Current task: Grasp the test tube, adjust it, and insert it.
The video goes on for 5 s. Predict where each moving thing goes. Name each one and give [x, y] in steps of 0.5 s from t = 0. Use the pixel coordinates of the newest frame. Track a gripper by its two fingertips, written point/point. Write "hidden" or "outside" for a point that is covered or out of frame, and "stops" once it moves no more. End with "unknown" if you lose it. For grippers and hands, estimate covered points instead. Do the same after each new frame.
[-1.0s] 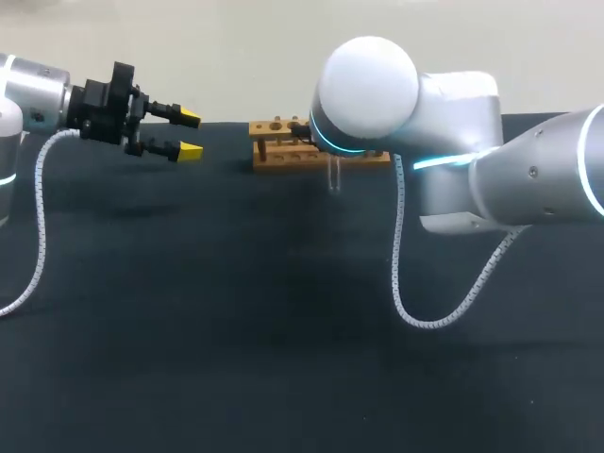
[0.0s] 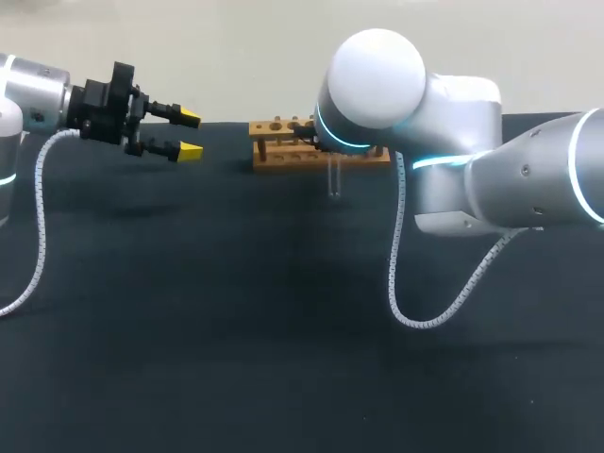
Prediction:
clear glass test tube: [334, 156] [334, 162] [333, 165] [331, 159] [334, 151] [337, 145] [339, 140] hidden hidden [352, 52] [355, 54]
robot's right gripper: [328, 148]/[340, 148] [327, 151]/[339, 152] [327, 154]/[338, 154] [326, 150]/[337, 151] [329, 141]/[341, 143] [334, 128]/[347, 130] [337, 124]/[349, 126] [342, 93]/[355, 95] [344, 57]/[357, 59] [344, 48]/[357, 50] [348, 50]/[361, 52]

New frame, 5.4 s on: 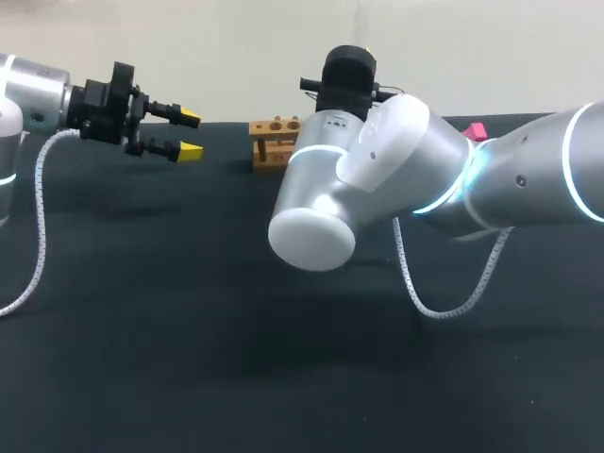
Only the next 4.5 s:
clear glass test tube: [358, 55] [358, 57] [359, 61] [358, 66] [356, 75] [354, 87] [355, 92] [356, 98] [353, 100] [348, 101]
robot's right gripper: [353, 54]/[365, 56] [353, 58]/[365, 60] [353, 64]/[365, 66] [352, 69]/[364, 70] [351, 78]/[363, 80] [349, 87]/[360, 89] [349, 97]/[361, 100] [345, 96]/[365, 100] [337, 95]/[357, 98] [340, 94]/[358, 97]

